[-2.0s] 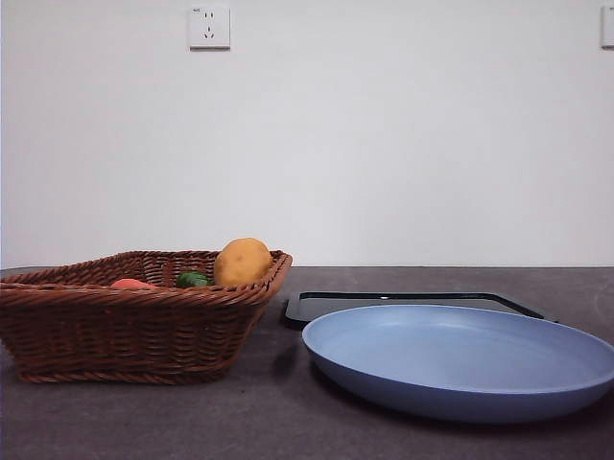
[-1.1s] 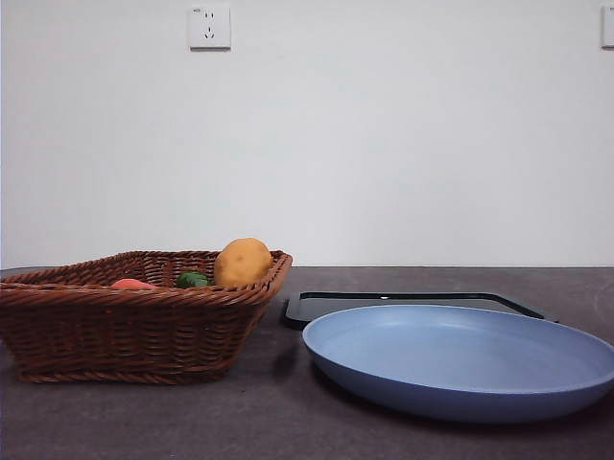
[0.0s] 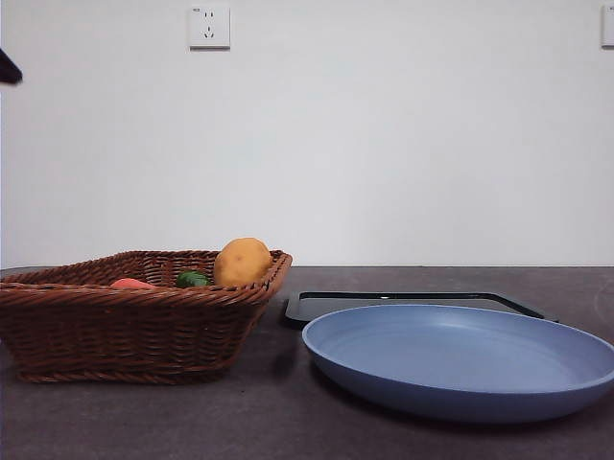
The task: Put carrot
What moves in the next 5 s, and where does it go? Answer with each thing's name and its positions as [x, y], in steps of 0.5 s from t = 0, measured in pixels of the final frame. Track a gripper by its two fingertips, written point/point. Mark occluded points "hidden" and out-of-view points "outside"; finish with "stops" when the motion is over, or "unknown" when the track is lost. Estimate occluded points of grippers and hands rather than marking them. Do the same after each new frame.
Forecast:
blue plate: [461, 362] [461, 362] [462, 362] [470, 337] [467, 243] [469, 248] [468, 246] [463, 241] [459, 243] [461, 239] [438, 254]
toy carrot with green leaves: [140, 295] [140, 295] [140, 295] [140, 295] [140, 295] [143, 293] [175, 279] [344, 77] [438, 152] [472, 214] [454, 235]
left gripper: [16, 82]/[22, 77] [54, 121]/[65, 109] [60, 126]/[94, 84] [73, 142]/[117, 103] [122, 216]/[171, 207] [100, 303]/[183, 293] [150, 297]/[184, 291] [313, 95]/[350, 80] [400, 167]/[439, 165] [416, 227]/[471, 227] [295, 74]/[333, 56]
right gripper: outside outside [563, 340]/[594, 362] [595, 320]/[607, 333] [591, 231]/[602, 243] [594, 235]/[605, 247] [592, 233]/[603, 245] [586, 227]/[598, 240] [581, 226]/[593, 239] [586, 229]/[597, 241] [542, 240]/[551, 241]

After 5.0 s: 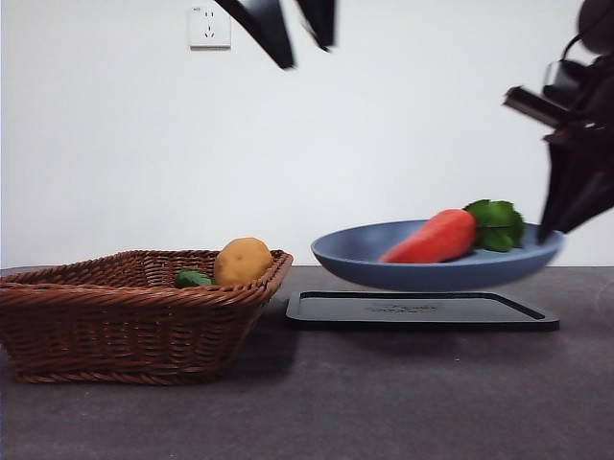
blue plate: [437, 255] [407, 290] [415, 295] stops
toy carrot with green leaves: [453, 236] [422, 276] [429, 282] stops
left gripper: [290, 67]/[327, 49] [260, 34]/[295, 12] [283, 28]/[319, 7] [303, 3]/[315, 2] [220, 3]/[228, 2] outside outside outside outside outside outside
right gripper: [540, 241]/[549, 241] [486, 280]/[494, 282] [490, 269]/[523, 283] [536, 164]/[550, 168] [548, 51]/[554, 55] [558, 58]/[563, 64] [564, 25]/[568, 31] [603, 22]/[607, 30] [607, 31]/[611, 39] stops

